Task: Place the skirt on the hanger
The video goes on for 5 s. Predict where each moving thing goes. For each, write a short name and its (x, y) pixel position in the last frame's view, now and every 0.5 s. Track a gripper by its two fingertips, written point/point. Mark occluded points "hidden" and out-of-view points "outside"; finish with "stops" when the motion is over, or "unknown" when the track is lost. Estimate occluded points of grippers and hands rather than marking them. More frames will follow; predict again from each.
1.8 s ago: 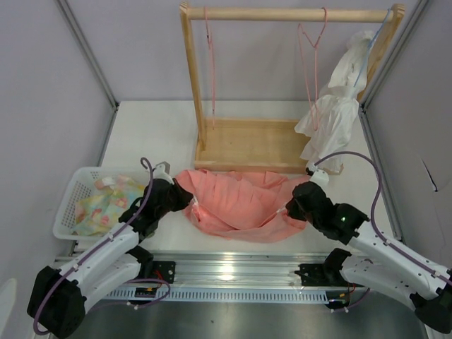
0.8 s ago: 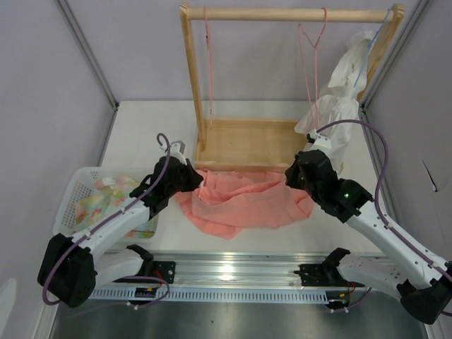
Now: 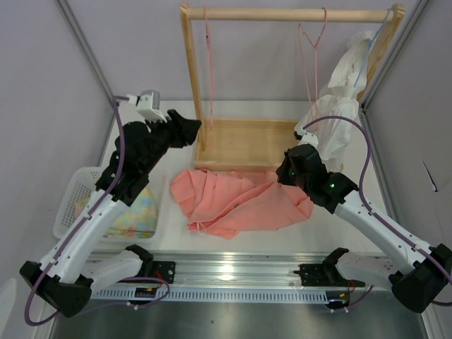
pink wire hanger: (210, 67) (210, 67) (210, 67) (213, 67) (220, 65) (220, 62) (219, 61) (220, 73) (218, 86) (211, 142) (222, 205)
robot's left gripper: (188, 122)/(200, 121) (201, 62)/(216, 60) (207, 53)/(221, 51) (212, 45)/(212, 45) (220, 46)/(220, 46) (217, 48)/(217, 48) (217, 39)/(217, 39) (220, 57)/(220, 57) (217, 64)/(217, 64) (212, 132)/(212, 132) (228, 186)/(228, 186)
robot's right gripper: (278, 170)/(278, 170) (277, 170)/(277, 170) (276, 169)/(276, 169) (277, 168)/(277, 168) (277, 168)/(277, 168) (277, 168)/(277, 168) (278, 168)/(278, 168) (279, 169)/(279, 169) (280, 169)/(280, 169) (287, 179)/(287, 179) (291, 202)/(291, 202)

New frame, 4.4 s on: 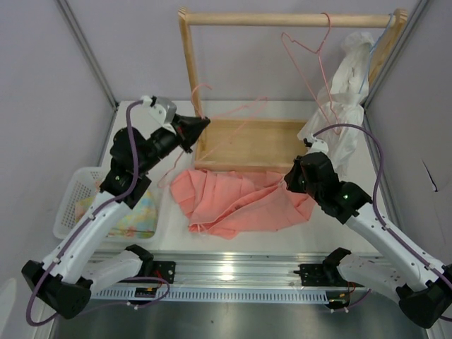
pink pleated skirt: (242, 202) (242, 204) (242, 204) (242, 204) (242, 204) (242, 204) (242, 204) (242, 204) (243, 204) (246, 206) (248, 208)
pink wire hanger: (210, 134) (222, 204) (220, 208) (222, 209) (224, 206) (225, 205) (227, 205) (233, 205) (246, 205) (259, 208) (264, 214)
robot's left gripper: (210, 119)/(210, 119) (229, 183)/(229, 183) (226, 192)/(226, 192) (228, 194)/(228, 194) (230, 189)/(230, 189) (231, 187)/(231, 187) (232, 188)/(232, 188) (237, 188)/(237, 188) (251, 189)/(251, 189) (266, 195)/(266, 195) (270, 201)/(270, 201)
robot's right gripper: (286, 177)/(286, 177) (290, 200)/(290, 200) (292, 199)/(292, 199) (289, 196)/(289, 196) (288, 197)/(288, 197) (288, 197)/(288, 197) (288, 196)/(288, 196) (287, 196)/(287, 196) (286, 196)/(286, 196) (287, 197)/(287, 197) (281, 198)/(288, 198)

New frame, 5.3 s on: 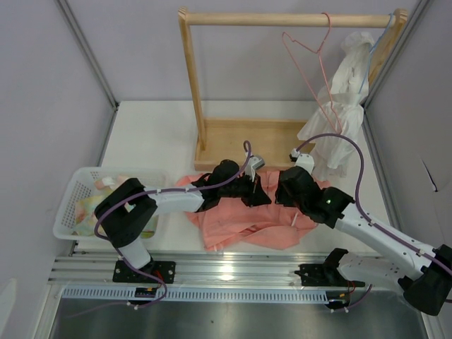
robot's left gripper: (271, 202)/(271, 202) (272, 202)/(272, 202) (272, 203)/(272, 203) (262, 190)/(268, 196) (226, 180)/(236, 184) (213, 238)/(219, 241) (211, 246)/(218, 250) (214, 246)/(222, 252) (218, 244)/(225, 249) (215, 244)/(223, 248) (219, 244)/(223, 247)
robot's right gripper: (276, 193)/(286, 193) (265, 186)/(275, 186) (267, 186)/(268, 186) (270, 186)/(270, 186) stops

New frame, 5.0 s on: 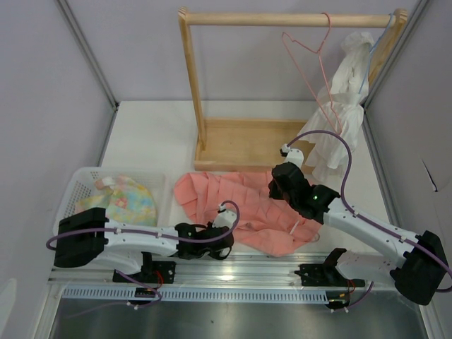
robot's left gripper: (219, 244)/(223, 247) (222, 246)/(222, 246) (223, 229)/(223, 229) (214, 214)/(214, 214) (211, 209)/(211, 209) (207, 211)/(207, 211) (203, 208)/(203, 208) (203, 200)/(203, 200) (202, 197)/(202, 197) (210, 202)/(211, 203) (223, 229)/(226, 232)
robot's right gripper: (271, 185)/(271, 185) (271, 185)/(271, 185) (271, 184)/(271, 184) (271, 185)/(271, 185) (275, 182)/(275, 182) (276, 179)/(276, 179) (278, 177)/(278, 177) (277, 179)/(277, 179) (276, 180)/(276, 180) (274, 182)/(274, 182) (273, 183)/(273, 183)

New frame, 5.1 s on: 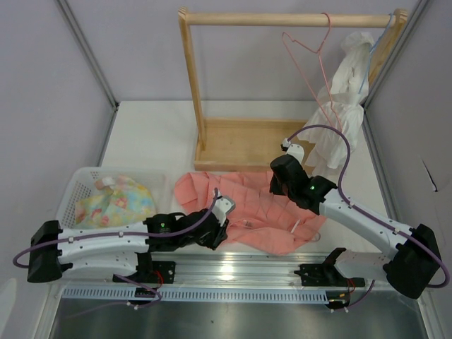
robot's left gripper: (223, 233)/(226, 236) (217, 237)/(223, 243) (216, 235)/(222, 240) (218, 235)/(221, 239) (223, 236)/(223, 236) (224, 216)/(224, 216) (210, 205)/(210, 205) (209, 203)/(209, 203) (207, 202)/(207, 202) stops
robot's right gripper: (273, 183)/(273, 183) (273, 183)/(273, 183) (273, 183)/(273, 183) (273, 182)/(273, 182) (273, 182)/(273, 182) (273, 182)/(273, 182) (278, 178)/(278, 178) (282, 177)/(282, 177) (281, 177)/(281, 177) (279, 178)/(279, 178) (277, 180)/(277, 180)

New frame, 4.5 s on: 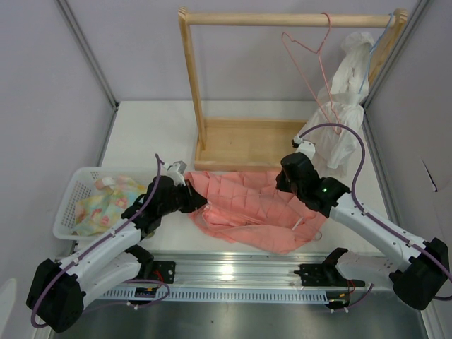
pink pleated skirt: (251, 209) (251, 209) (252, 209) (253, 209) (254, 208) (254, 208) (254, 208) (254, 207) (253, 206) (251, 201) (239, 195)
pink wire hanger: (266, 211) (265, 212) (264, 211) (264, 208) (267, 205) (269, 202) (270, 200) (270, 197) (268, 191) (266, 178) (266, 162)
robot's left gripper: (207, 200)/(207, 200) (206, 199)/(206, 199) (208, 197)/(208, 197) (220, 199)/(220, 199) (225, 194)/(225, 194) (228, 190)/(228, 190) (233, 189)/(233, 189) (234, 189)/(234, 189) (225, 177)/(225, 177) (220, 158)/(220, 158) (216, 140)/(216, 140)
robot's right gripper: (279, 178)/(279, 178) (277, 180)/(277, 180) (275, 181)/(275, 181) (273, 177)/(273, 177) (277, 172)/(277, 172) (283, 169)/(283, 169) (285, 166)/(285, 166) (284, 164)/(284, 164) (281, 157)/(281, 157) (280, 140)/(280, 140) (282, 130)/(282, 130)

